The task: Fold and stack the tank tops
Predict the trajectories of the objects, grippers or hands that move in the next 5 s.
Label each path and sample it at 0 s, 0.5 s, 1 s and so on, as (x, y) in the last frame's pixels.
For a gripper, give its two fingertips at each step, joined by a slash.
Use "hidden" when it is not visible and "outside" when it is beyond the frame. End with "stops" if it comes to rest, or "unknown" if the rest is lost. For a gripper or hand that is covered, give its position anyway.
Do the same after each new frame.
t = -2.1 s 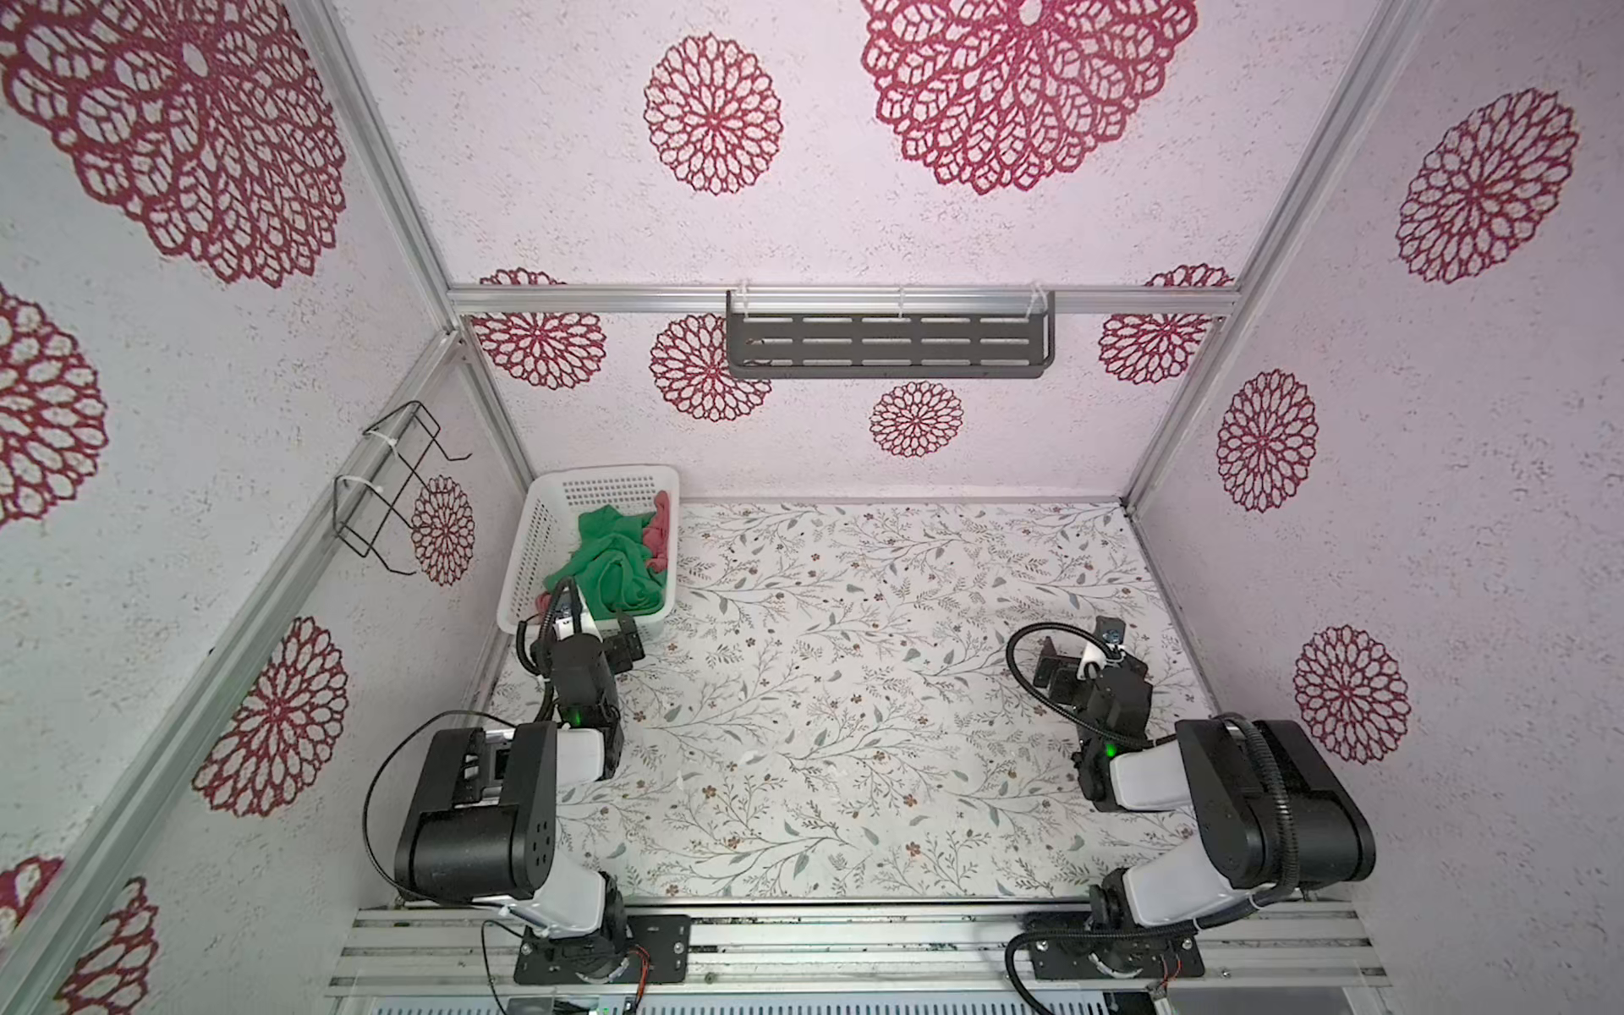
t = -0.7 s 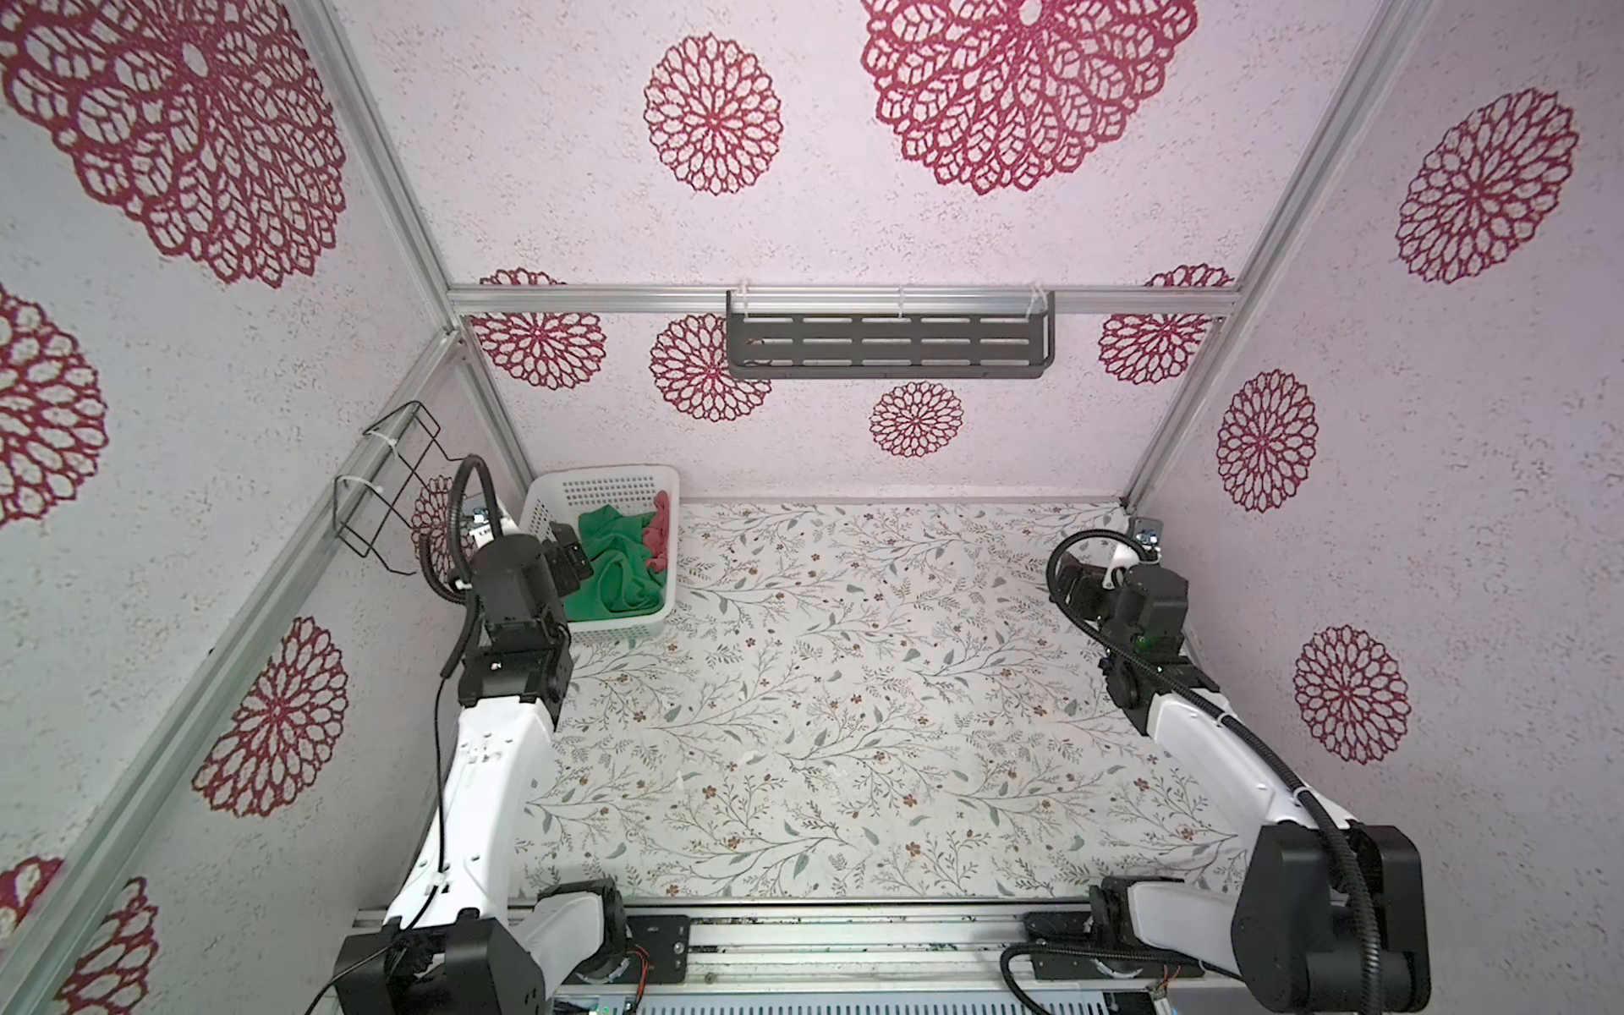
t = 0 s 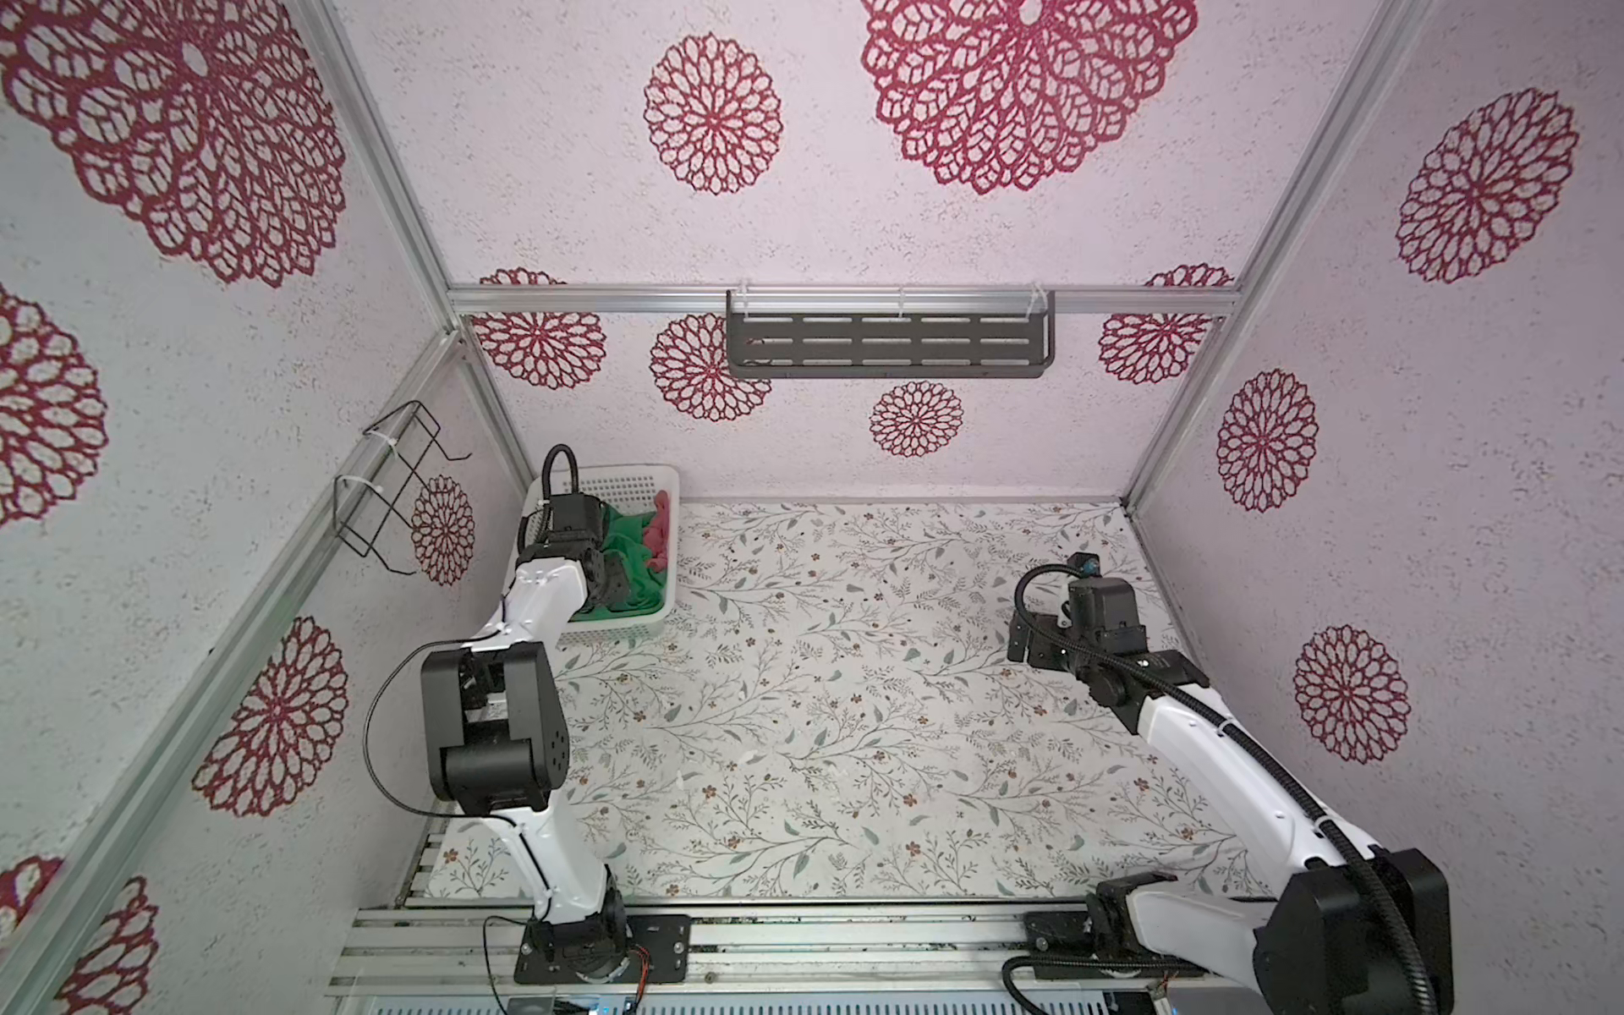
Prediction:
green tank top: (606, 563) (617, 561) (693, 556) (781, 607) (840, 642) (840, 642) (840, 642) (840, 642) (852, 643) (872, 641) (879, 647)
robot's left gripper: (584, 594)/(611, 586) (604, 537)/(605, 536) (676, 405)/(678, 405) (799, 522)/(820, 520) (762, 618)/(792, 612) (815, 696)/(834, 691) (825, 691)/(830, 690) (829, 725)/(835, 724) (836, 673)/(837, 673) (853, 715)/(886, 710) (886, 715)/(888, 715)
robot's right gripper: (1012, 627)/(1078, 635) (1000, 633)/(1061, 639) (970, 592)/(1020, 597) (999, 630)/(1053, 640) (966, 660)/(1012, 668) (961, 650)/(1001, 660) (915, 646)/(952, 653) (898, 652)/(914, 655) (923, 621)/(924, 621) (936, 620)/(937, 620) (938, 620)/(938, 620)

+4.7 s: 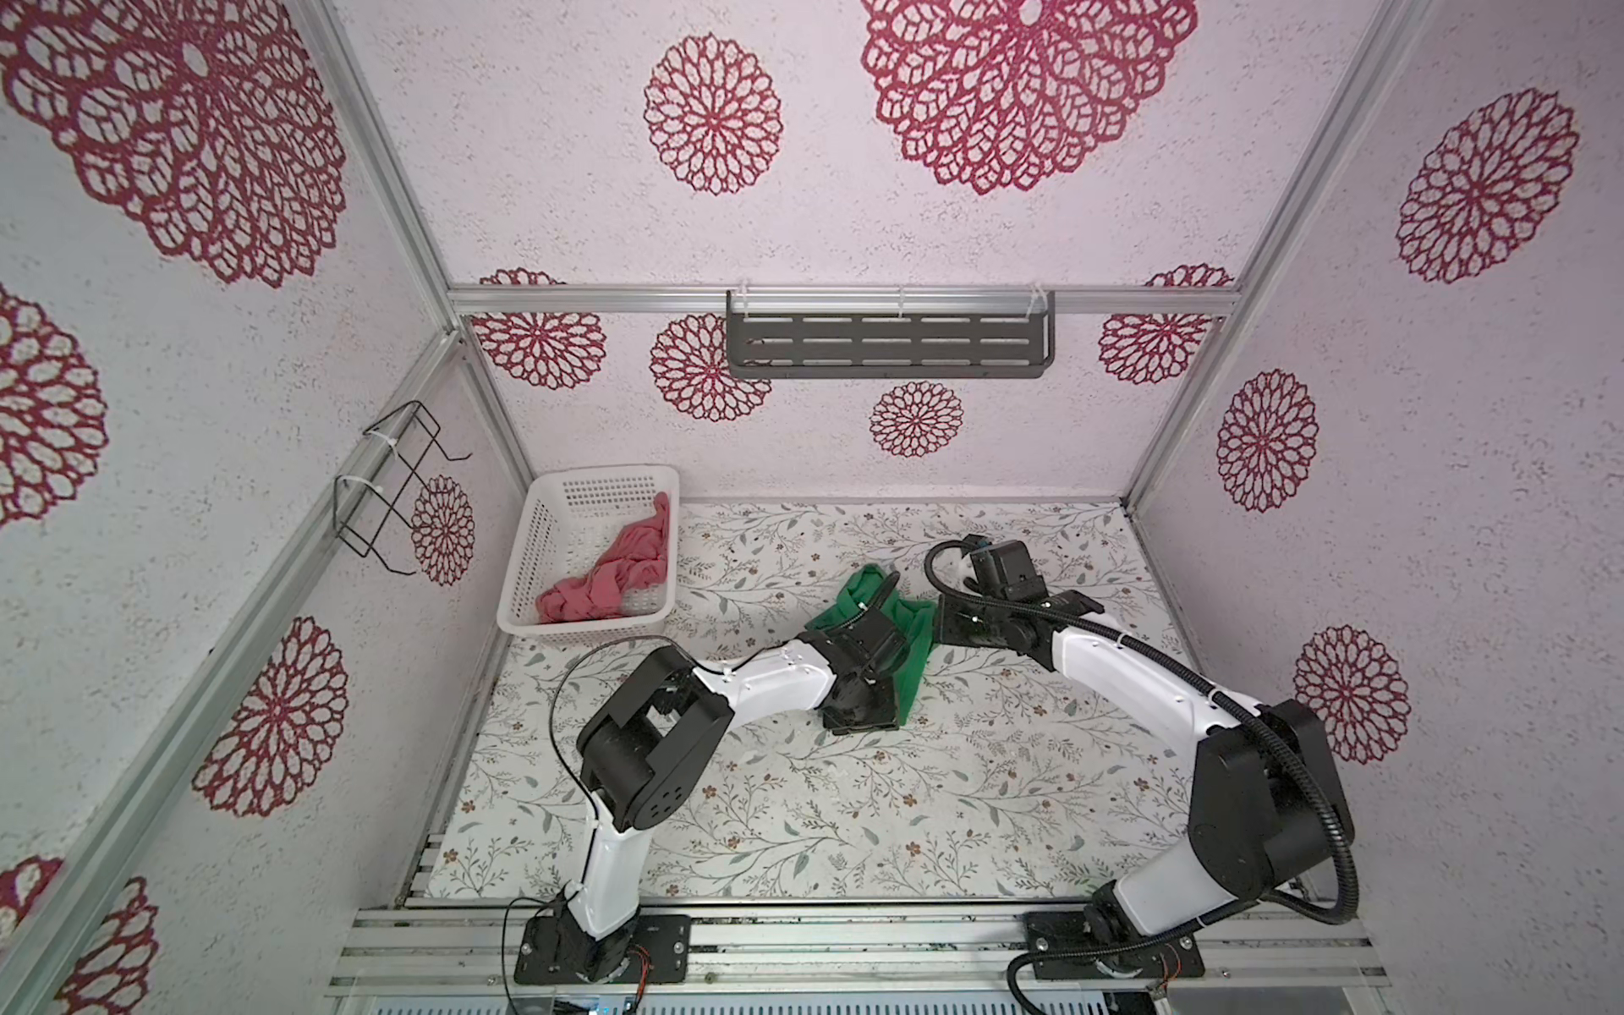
green tank top: (873, 642) (883, 650) (863, 655) (843, 660) (835, 662) (837, 663) (878, 631) (910, 615) (880, 667) stops
robot's left gripper: (864, 726)/(896, 722) (889, 679)/(890, 679) (900, 580)/(901, 580) (745, 607)/(748, 606) (755, 626)/(787, 616) (802, 627)/(832, 617) (840, 595)/(841, 595) (829, 511)/(830, 511) (761, 731)/(791, 732) (755, 735)/(785, 730) (762, 755)/(775, 751)
robot's right gripper: (937, 620)/(937, 620) (955, 611)/(955, 611) (998, 572)/(998, 572) (905, 595)/(941, 595) (924, 695)/(955, 698) (920, 675)/(921, 675) (949, 637)/(949, 637) (953, 624)/(954, 623) (979, 677)/(1000, 680) (922, 631)/(950, 635) (930, 657)/(931, 657)

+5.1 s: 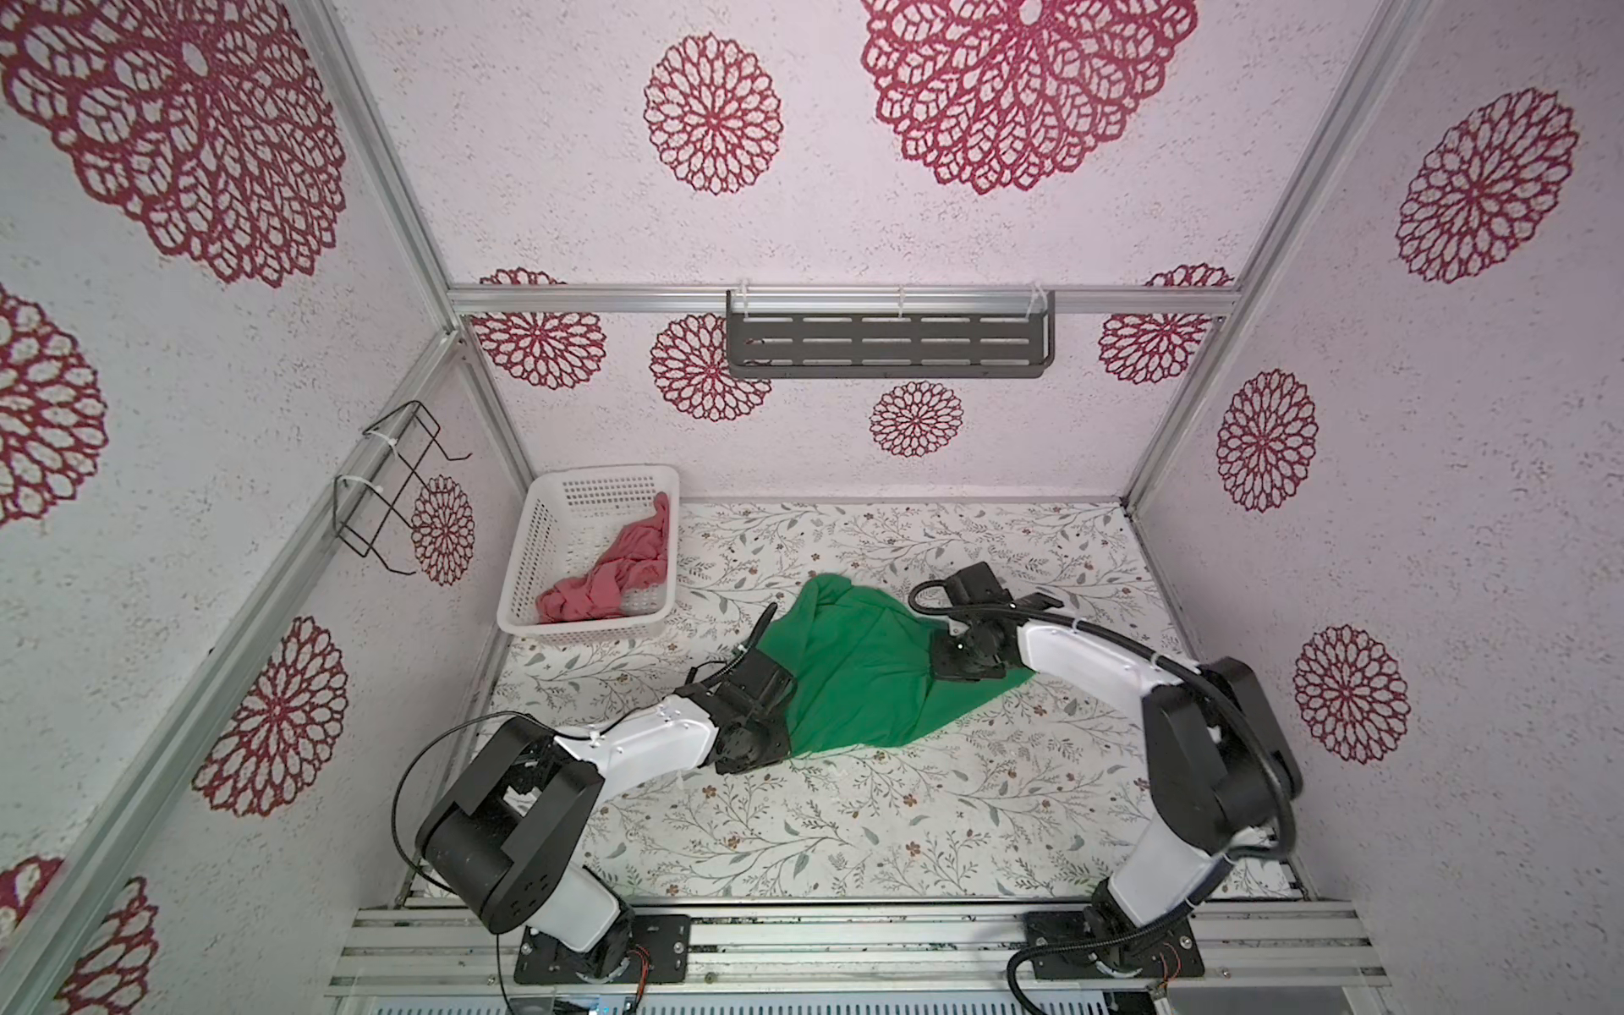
green tank top: (881, 667) (882, 676) (883, 680) (883, 680) (891, 700) (891, 705) (872, 695) (862, 672) stops
robot's left gripper: (765, 753)/(777, 749) (770, 750)/(780, 746) (771, 748)/(782, 745) (771, 748)/(781, 745) (756, 752)/(777, 746) (766, 638)/(791, 634) (735, 681)/(751, 676) (692, 690)/(719, 679) (750, 790)/(787, 754) (785, 773)/(804, 747) (788, 769)/(791, 764)
robot's right gripper: (943, 667)/(944, 667) (983, 724)/(1006, 725) (943, 686)/(965, 687) (969, 691)/(970, 691) (1011, 824)/(1032, 831) (994, 724)/(1018, 732) (978, 692)/(991, 695) (981, 622)/(1010, 626) (1016, 759)/(1048, 769) (1003, 760)/(1032, 770) (992, 752)/(1014, 762)

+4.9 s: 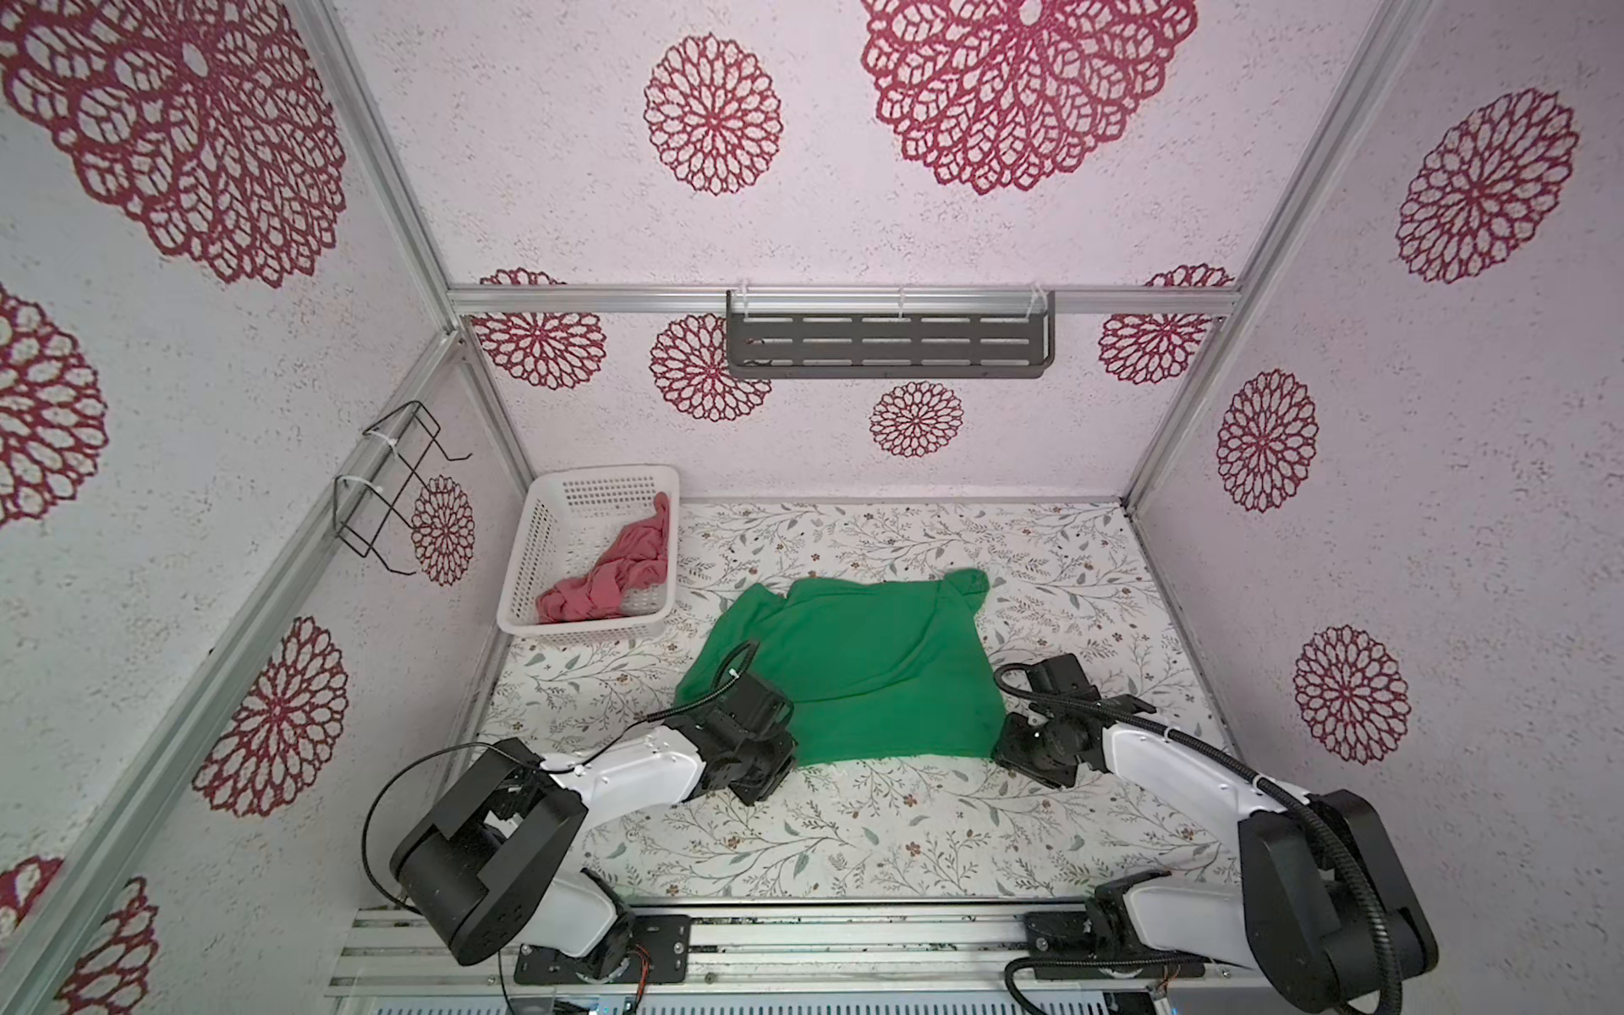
green tank top: (855, 667) (855, 639) (866, 622) (872, 605) (880, 560) (896, 601) (899, 689) stops
robot's left gripper: (787, 770)/(793, 762) (787, 711)/(787, 711) (754, 514)/(754, 514) (734, 536)/(735, 536) (757, 462)/(758, 462) (757, 714)/(758, 713) (711, 712)/(743, 698) (804, 679)/(833, 678) (819, 711)/(823, 711) (771, 724)/(772, 724) (814, 692)/(841, 695)
robot's right gripper: (993, 755)/(1019, 767) (1005, 723)/(1006, 724) (1042, 547)/(1043, 548) (1037, 546)/(1039, 546) (1046, 435)/(1048, 435) (1030, 691)/(1031, 691) (1049, 695)/(1085, 705) (1025, 703)/(1054, 713) (1013, 693)/(1043, 703) stops

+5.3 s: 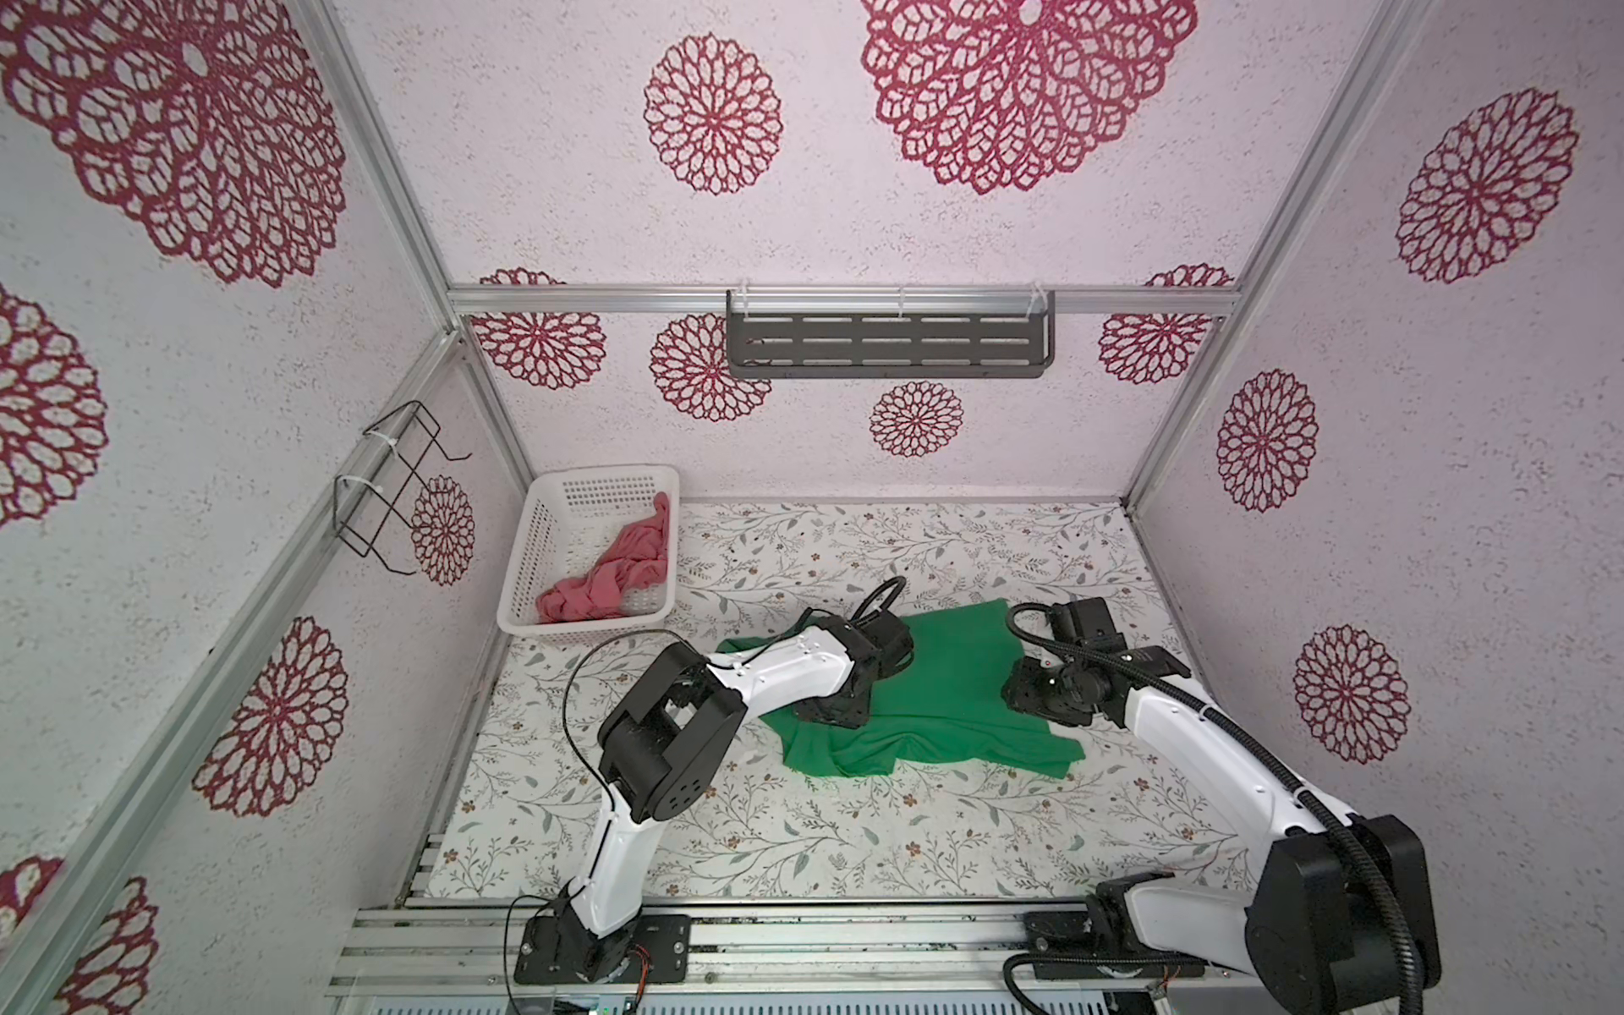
green tank top: (901, 690) (898, 690) (874, 719) (865, 728) (865, 728) (878, 722) (892, 714) (877, 715) (855, 719) (854, 721) (867, 698)
robot's left gripper: (812, 711)/(838, 715) (800, 713)/(802, 714) (701, 775)/(704, 774) (657, 756)/(693, 739) (737, 691)/(763, 683) (760, 668)/(784, 659) (785, 596)/(818, 590) (711, 696)/(732, 688) (641, 755)/(673, 739) (709, 671)/(739, 658) (724, 671)/(752, 660)
robot's right gripper: (1003, 693)/(1032, 701) (1003, 693)/(1032, 702) (1002, 700)/(1030, 708) (993, 710)/(1023, 718) (959, 668)/(977, 672) (995, 674)/(1011, 679) (1019, 686)/(1044, 694) (1006, 702)/(1031, 708) (995, 688)/(1019, 694) (958, 653)/(979, 657) (960, 598)/(984, 604)

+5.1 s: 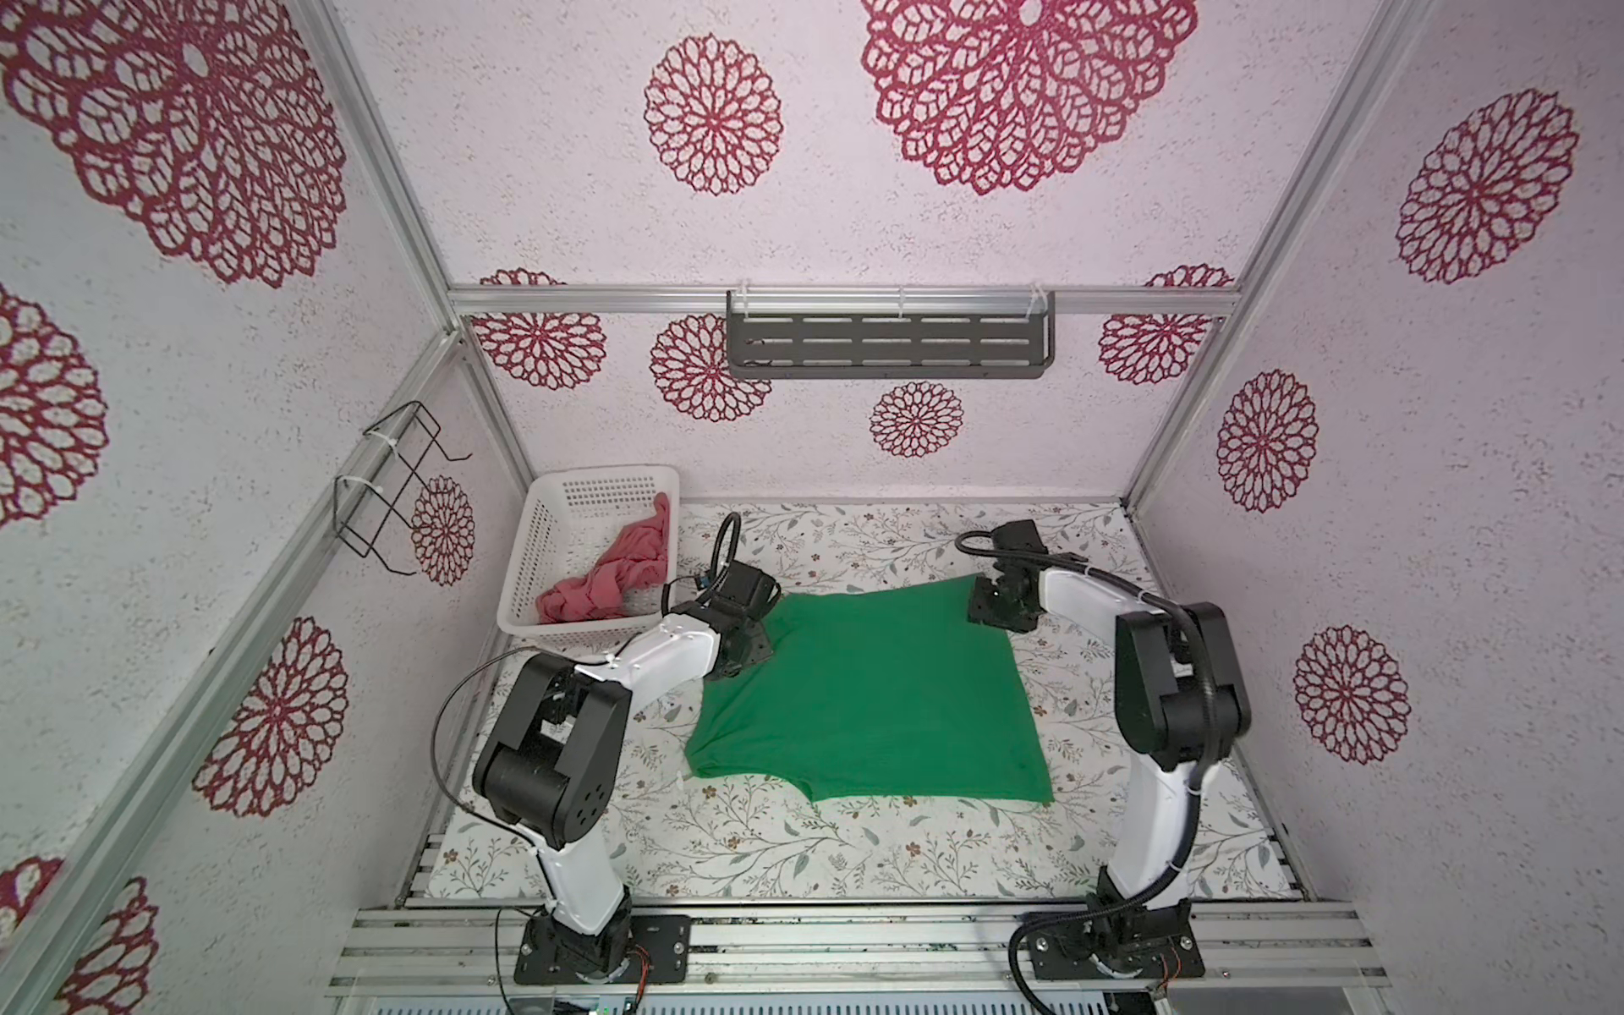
robot's left gripper: (725, 657)/(753, 645) (784, 754)/(823, 737) (817, 826)/(854, 795) (812, 820)/(833, 793) (811, 807)/(818, 798) (811, 805)/(814, 801) (807, 802)/(808, 800) (795, 793)/(795, 792) (779, 747)/(780, 746) (781, 717)/(782, 717) (797, 715)/(797, 714)
robot's right gripper: (971, 610)/(998, 616) (1030, 729)/(1059, 739) (1026, 761)/(1055, 772) (1022, 758)/(1050, 769) (1027, 775)/(1049, 785) (1028, 778)/(1053, 792) (1024, 795)/(1046, 808) (1038, 795)/(1039, 795) (1037, 756)/(1037, 757) (1034, 722)/(1035, 722) (1039, 697)/(1039, 697)

